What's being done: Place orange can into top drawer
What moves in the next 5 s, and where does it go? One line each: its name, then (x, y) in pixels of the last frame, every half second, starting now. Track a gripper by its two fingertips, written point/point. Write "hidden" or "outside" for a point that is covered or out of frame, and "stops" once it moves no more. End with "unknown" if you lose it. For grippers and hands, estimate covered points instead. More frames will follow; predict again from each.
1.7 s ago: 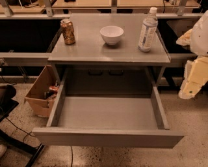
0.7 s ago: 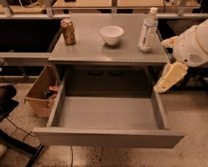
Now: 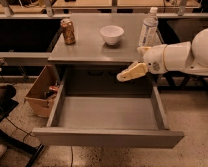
robot gripper: (118, 78)/(138, 50) (115, 71)/(141, 48) (110, 66)/(138, 44) (102, 58)/(129, 38) (87, 46)/(111, 31) (71, 33)/(93, 24) (64, 29)/(84, 21) (59, 28)/(80, 21) (54, 32)/(75, 22) (54, 31)/(73, 22) (56, 30)/(71, 22)

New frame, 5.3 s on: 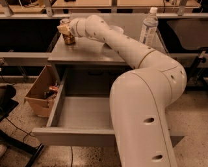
orange can: (68, 31) (71, 27) (82, 17) (94, 33) (102, 61) (104, 87) (100, 99) (100, 99) (101, 99) stops
robot gripper: (58, 28)/(69, 23) (61, 23)/(73, 18) (72, 12)/(85, 7) (83, 28)/(100, 21) (91, 57)/(108, 48) (94, 84)/(110, 76) (91, 97)/(105, 89) (91, 96)/(105, 88) (89, 99)/(109, 87) (86, 103)/(114, 85) (95, 95)/(127, 75)

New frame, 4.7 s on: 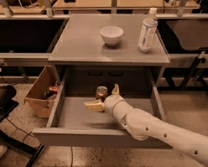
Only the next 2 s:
robot gripper: (85, 105)/(116, 85) (99, 90)/(132, 70) (114, 74)/(148, 54) (118, 72)/(151, 52) (136, 55)/(170, 31)

